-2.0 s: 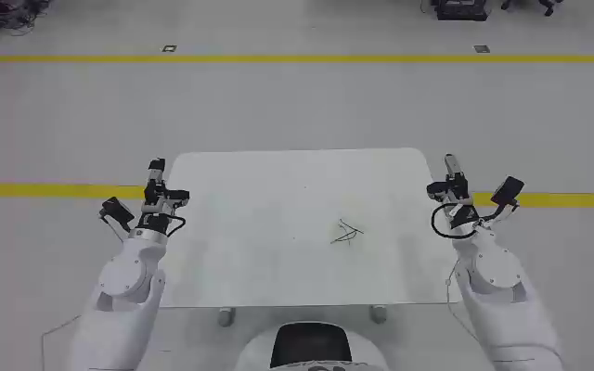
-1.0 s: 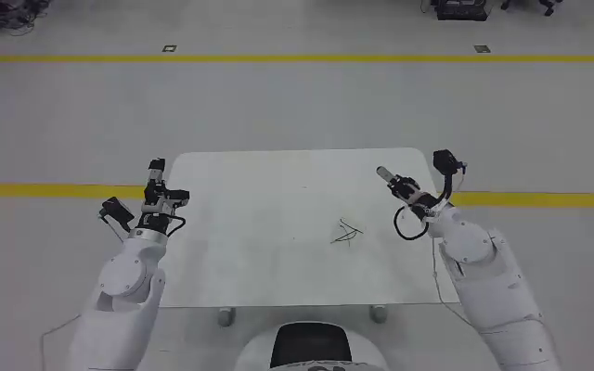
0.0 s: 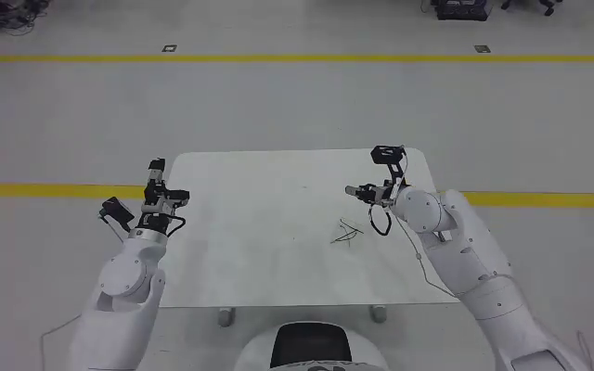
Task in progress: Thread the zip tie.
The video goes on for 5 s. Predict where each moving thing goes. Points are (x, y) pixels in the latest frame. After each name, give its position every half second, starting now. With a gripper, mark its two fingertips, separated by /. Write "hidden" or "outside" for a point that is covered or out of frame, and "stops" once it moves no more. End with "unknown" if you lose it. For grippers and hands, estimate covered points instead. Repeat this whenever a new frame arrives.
robot's right gripper: (343, 189)/(385, 189) (343, 190)/(385, 190) (332, 209)/(374, 198) (330, 213)/(372, 203) (331, 225)/(373, 214) (329, 226)/(371, 217) (328, 230)/(369, 219) (328, 231)/(367, 220) (337, 230)/(357, 225) (336, 233)/(354, 228) (338, 235)/(351, 232)

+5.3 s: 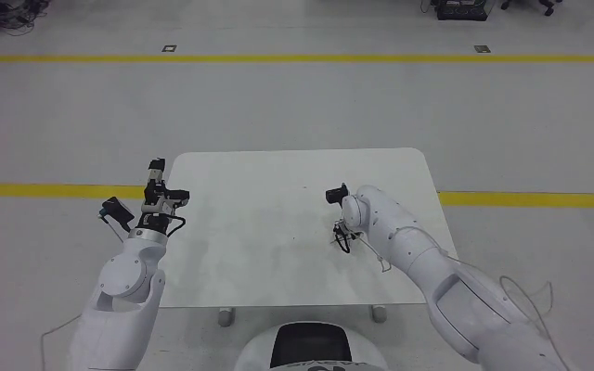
robot's right gripper: (339, 235)/(350, 232) (343, 234)/(345, 233) (343, 233)/(347, 232) (342, 234)/(349, 232) (345, 232)/(346, 232) (340, 224)/(341, 224) stops

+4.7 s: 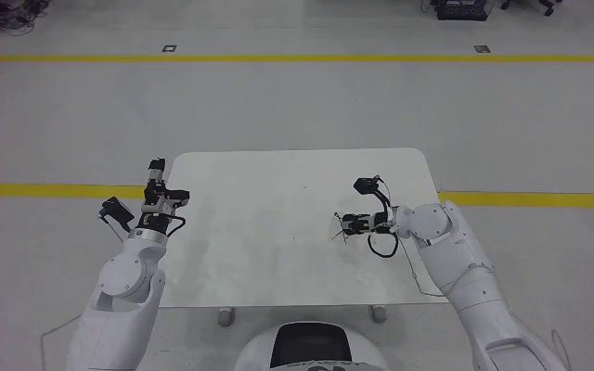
black zip tie: (343, 228) (345, 224) (346, 223) (347, 221) (348, 218) (352, 216) (357, 212) stops
robot's left gripper: (180, 193)/(158, 161) (180, 193)/(158, 161) (180, 193)/(158, 161) (186, 189)/(190, 167) (196, 184)/(218, 178) (238, 187)/(280, 209) (265, 190)/(305, 222) (309, 186)/(343, 228) (318, 186)/(347, 232) (325, 184)/(345, 233) (335, 183)/(348, 233)
robot's right gripper: (340, 225)/(340, 225) (343, 222)/(344, 222) (345, 220)/(345, 220) (344, 218)/(344, 218) (343, 216)/(344, 216) (351, 213)/(351, 213) (355, 208)/(356, 208) (366, 204)/(366, 204) (366, 202)/(366, 203) (362, 203)/(363, 203) (354, 207)/(354, 207)

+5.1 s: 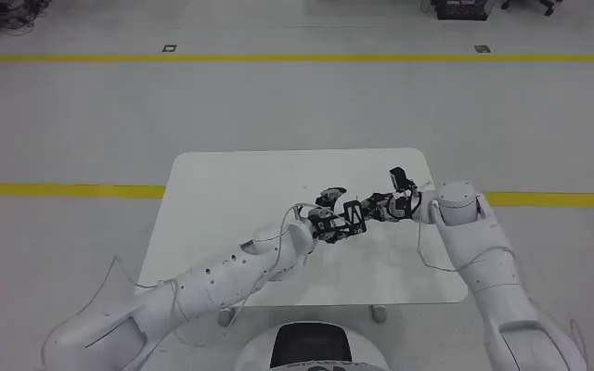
black zip tie: (357, 212) (352, 211) (351, 210) (350, 208) (349, 207) (347, 208) (343, 209) (340, 210) (341, 211) (343, 212) (349, 213)
robot's left gripper: (335, 184)/(348, 233) (336, 189)/(344, 238) (337, 188)/(345, 237) (342, 199)/(346, 223) (343, 207)/(345, 215) (345, 210)/(345, 211) (341, 206)/(341, 207) (337, 208)/(337, 209) (340, 210)/(340, 211) stops
robot's right gripper: (354, 207)/(354, 207) (350, 206)/(350, 206) (350, 202)/(350, 202) (349, 201)/(349, 202) (348, 202)/(348, 203) (346, 204)/(346, 205) (354, 189)/(360, 210) (361, 179)/(369, 217) (375, 175)/(379, 212) (374, 176)/(378, 213) (384, 186)/(375, 221)

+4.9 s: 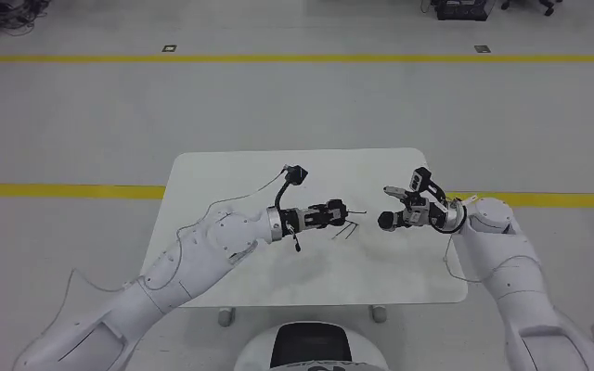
robot's left gripper: (345, 210)/(346, 210) (341, 211)/(341, 211) (337, 208)/(337, 208) (338, 213)/(338, 213) (338, 220)/(338, 220) (337, 218)/(337, 218) (336, 217)/(336, 217) (336, 218)/(336, 218) (333, 231)/(332, 206) (337, 253)/(338, 218) (345, 259)/(350, 224)
robot's right gripper: (386, 186)/(378, 222) (379, 189)/(370, 223) (378, 198)/(360, 225) (384, 194)/(359, 223) (380, 201)/(359, 227) (370, 211)/(360, 225) (364, 219)/(362, 222) stops

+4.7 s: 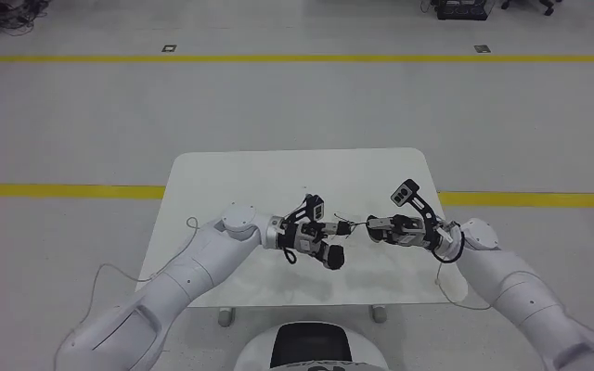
black zip tie: (353, 224) (352, 222) (351, 219) (348, 215) (345, 221) (347, 221) (347, 222) (346, 224) (345, 225) (345, 225) (341, 223)
robot's left gripper: (342, 261)/(347, 226) (346, 248)/(349, 213) (347, 240)/(351, 207) (348, 238)/(353, 206) (347, 237)/(351, 204) (353, 230)/(355, 212) (351, 224)/(352, 216) (351, 226)/(352, 216) (352, 227)/(353, 223) (353, 225)/(353, 225) (348, 223)/(349, 222)
robot's right gripper: (366, 224)/(365, 225) (367, 223)/(367, 223) (367, 221)/(366, 221) (363, 214)/(363, 215) (359, 219)/(359, 220) (359, 220)/(359, 221) (360, 222)/(359, 223) (356, 225)/(356, 226) (354, 226)/(354, 227) (354, 226)/(354, 227) (364, 210)/(354, 238)

